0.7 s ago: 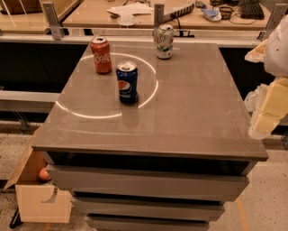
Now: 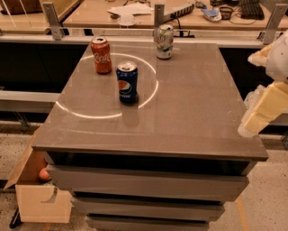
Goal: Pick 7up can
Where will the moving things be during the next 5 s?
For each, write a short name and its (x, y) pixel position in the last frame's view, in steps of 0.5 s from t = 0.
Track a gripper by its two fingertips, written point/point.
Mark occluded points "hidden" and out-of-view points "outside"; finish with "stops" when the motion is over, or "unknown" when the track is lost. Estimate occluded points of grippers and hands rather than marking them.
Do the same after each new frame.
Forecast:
robot gripper: (244, 131)/(248, 110) (232, 121)/(238, 108) (223, 109)/(230, 100) (214, 96)/(221, 89) (201, 84)/(207, 78) (184, 74)/(190, 69) (171, 67)/(178, 62) (161, 61)/(168, 56) (154, 57)/(161, 52) (149, 52)/(158, 45) (152, 44)/(158, 37)

